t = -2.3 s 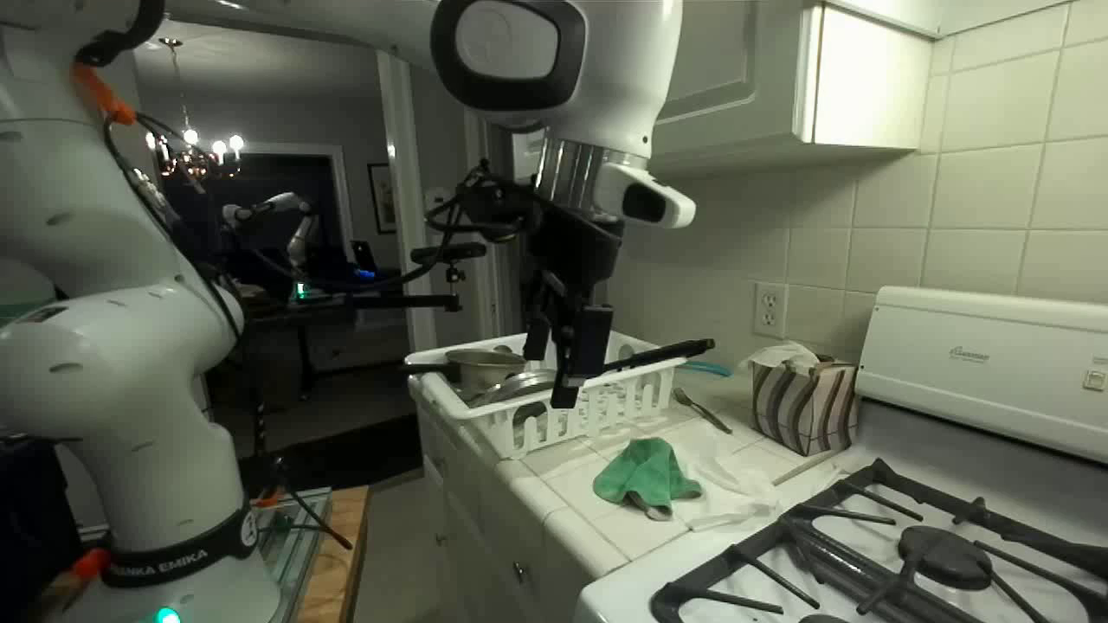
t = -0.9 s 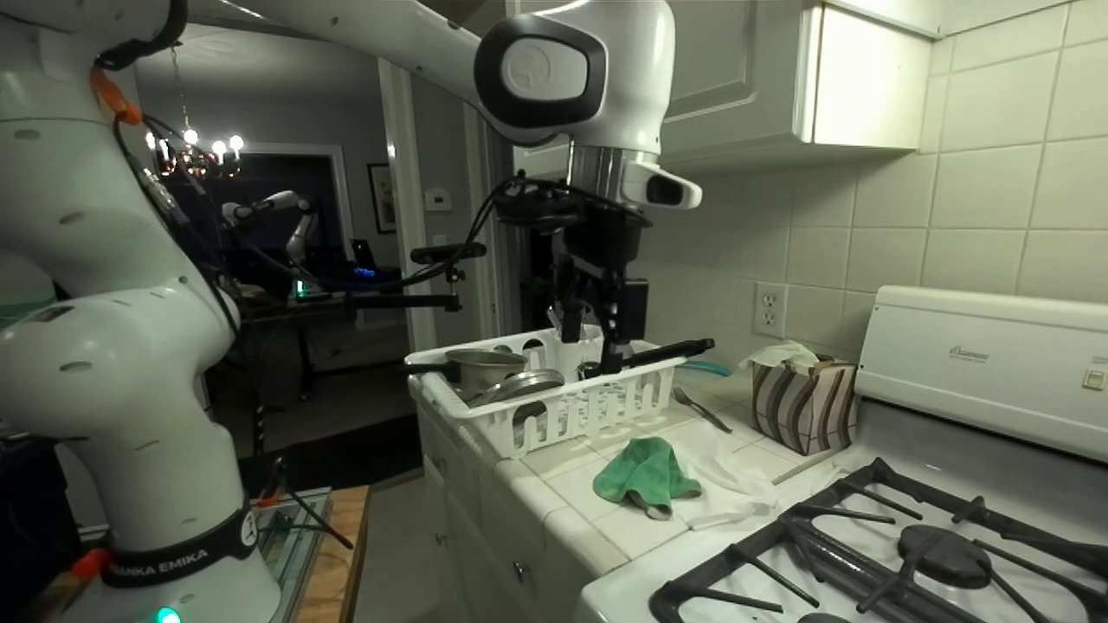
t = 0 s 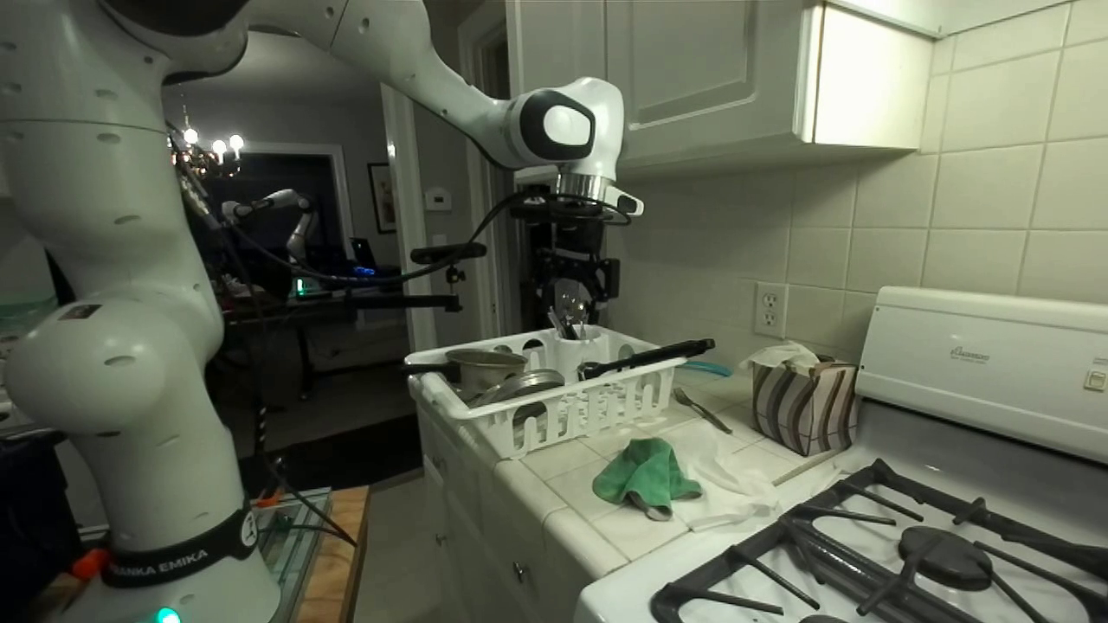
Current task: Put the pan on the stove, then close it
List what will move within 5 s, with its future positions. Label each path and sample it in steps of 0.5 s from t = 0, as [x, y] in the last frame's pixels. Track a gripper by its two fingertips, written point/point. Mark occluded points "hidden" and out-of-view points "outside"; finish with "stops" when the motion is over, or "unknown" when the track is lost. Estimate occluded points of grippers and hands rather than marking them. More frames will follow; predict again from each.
metal saucepan with black handle: [481, 372] [481, 372] [481, 372] [481, 371] [481, 370] [472, 362] [461, 351] [456, 334] [485, 331] [517, 345] [535, 398]
gripper: [592, 324]/[548, 313] [570, 336]/[533, 327] [535, 375]/[509, 361] [523, 386]/[512, 379] [516, 373]/[514, 372] [499, 352]/[497, 352] [477, 352]/[477, 351] [461, 334]/[461, 334] [481, 341]/[483, 340] [460, 354]/[463, 352] [394, 434]/[402, 431]

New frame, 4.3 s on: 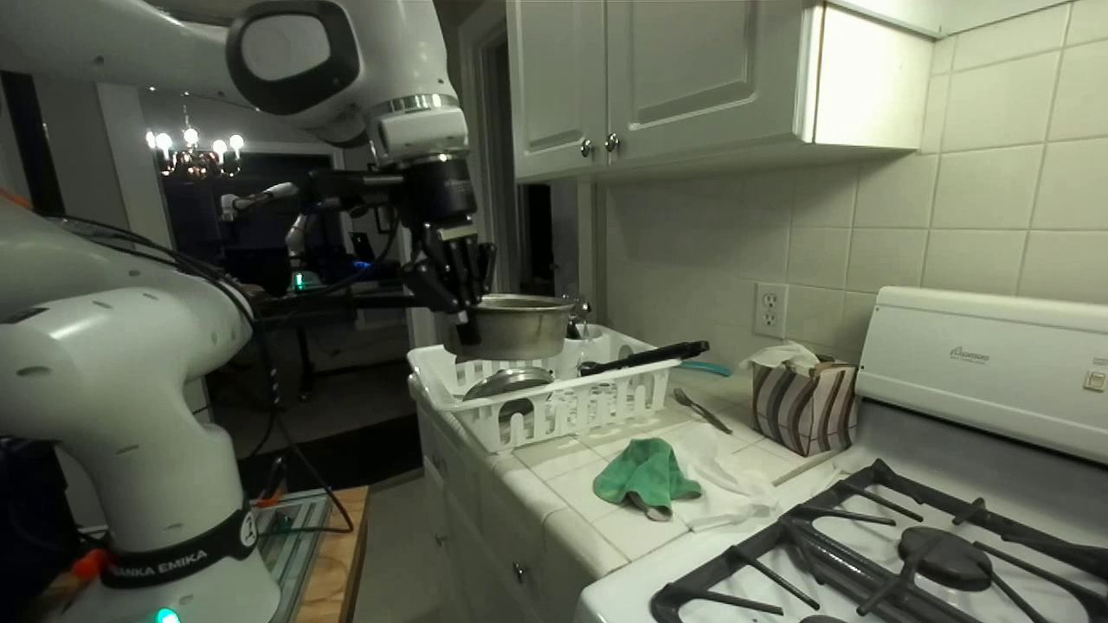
metal saucepan with black handle: [511, 327] [529, 380] [548, 433] [587, 482] [707, 513] [827, 543] [872, 562] [879, 563] [871, 572] stops
gripper: [474, 343]/[477, 342] [401, 412]/[408, 410] [403, 440]/[410, 437] [472, 564]/[483, 558] outside [807, 605]/[812, 600] outside/[810, 619] [818, 619]/[821, 615] outside outside outside

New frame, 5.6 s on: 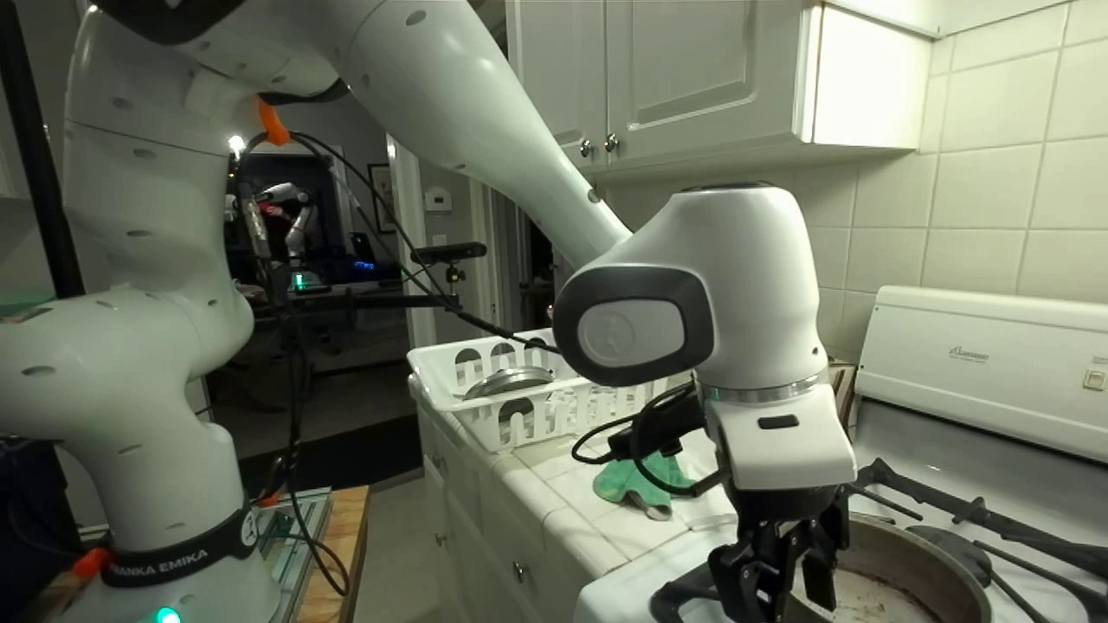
gripper: outside/[821, 609] [760, 613]/[812, 562] [705, 512]/[722, 480] [635, 464]/[630, 442] [619, 462]/[610, 442] [629, 417]/[606, 409] [610, 342]/[576, 350] [589, 335]/[549, 343] [580, 340]/[538, 346] [548, 338]/[507, 345] [498, 338]/[461, 349]

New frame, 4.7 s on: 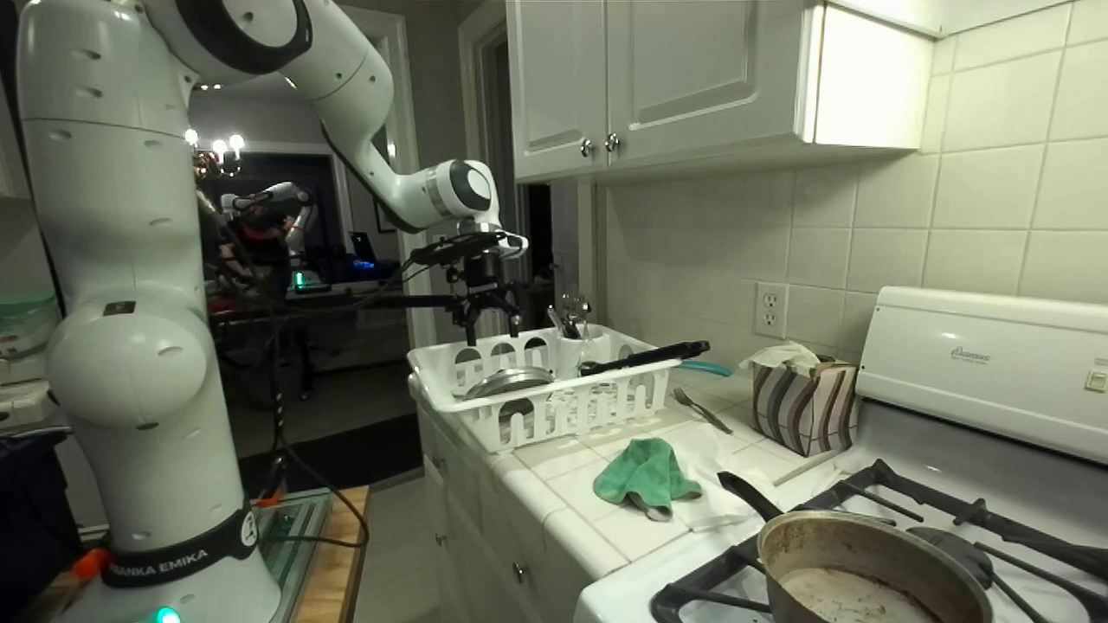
gripper: [515, 336]/[476, 344] [497, 345]/[460, 358] [513, 364]/[474, 378] [529, 367]/[489, 383] [529, 364]/[490, 379] [514, 352]/[477, 372] [515, 358]/[480, 378] [521, 361]/[485, 382] [518, 365]/[485, 384] [515, 370]/[489, 385] [518, 374]/[493, 388]

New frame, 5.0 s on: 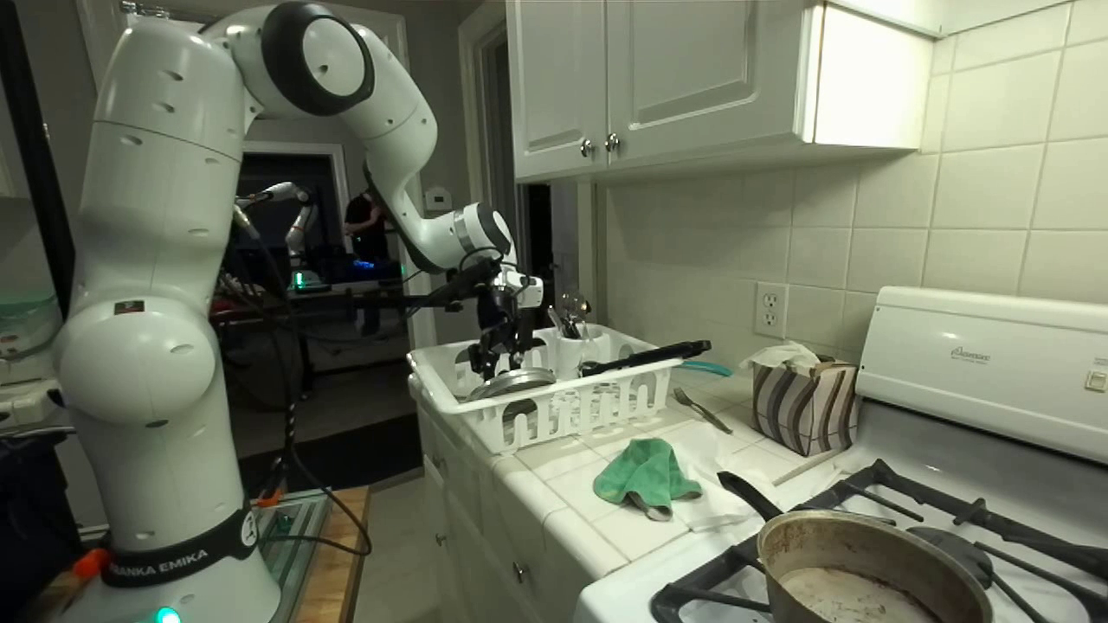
round silver lid: [509, 388] [509, 386] [502, 369] [509, 369] [516, 370] [512, 376] [531, 379] [587, 391] [622, 417] [638, 429] [705, 466]
gripper: [518, 374]/[493, 388] [512, 381]/[503, 386] [502, 355]/[493, 361] [494, 316]/[487, 324] [512, 357]/[506, 363] [504, 363]/[499, 368] [523, 364]/[521, 367] [574, 376]/[578, 375] [611, 402]/[619, 394] [611, 401]/[619, 394] [675, 448]/[685, 436]

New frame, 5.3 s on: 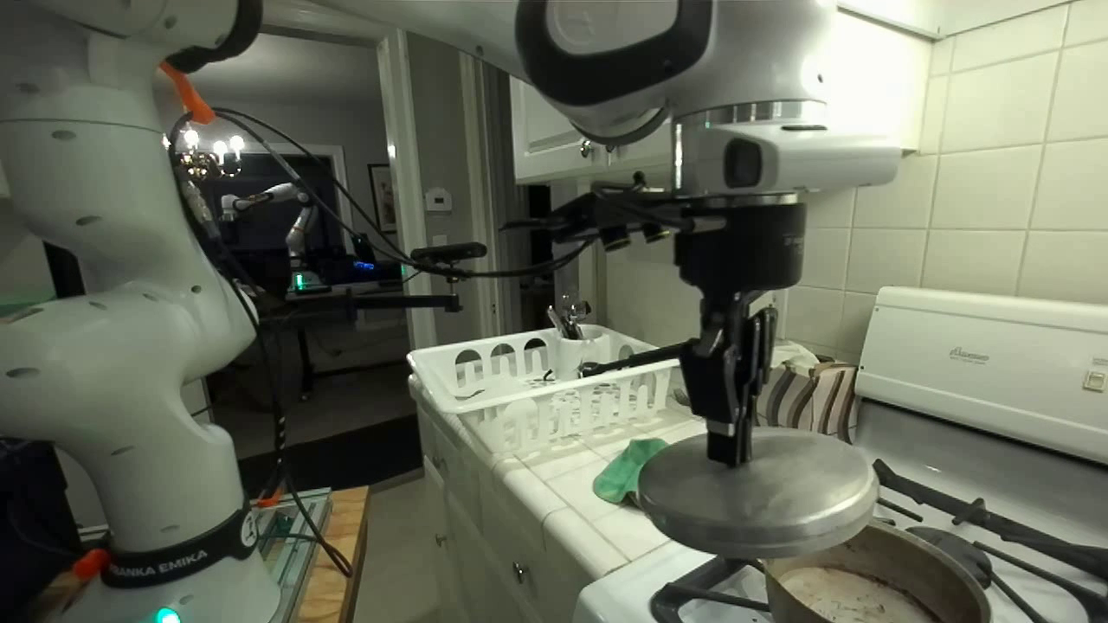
round silver lid: [757, 493] [800, 510] [844, 527] [875, 538] [881, 539] [888, 540] [884, 539] [881, 551] [876, 562] stops
gripper: [725, 463]/[735, 450] [786, 476]/[795, 462] [826, 509]/[836, 494] [848, 516]/[856, 502] [863, 527]/[870, 513] [866, 517]/[873, 504] [859, 512]/[866, 499] [858, 530]/[865, 517] [850, 542]/[857, 529] stops

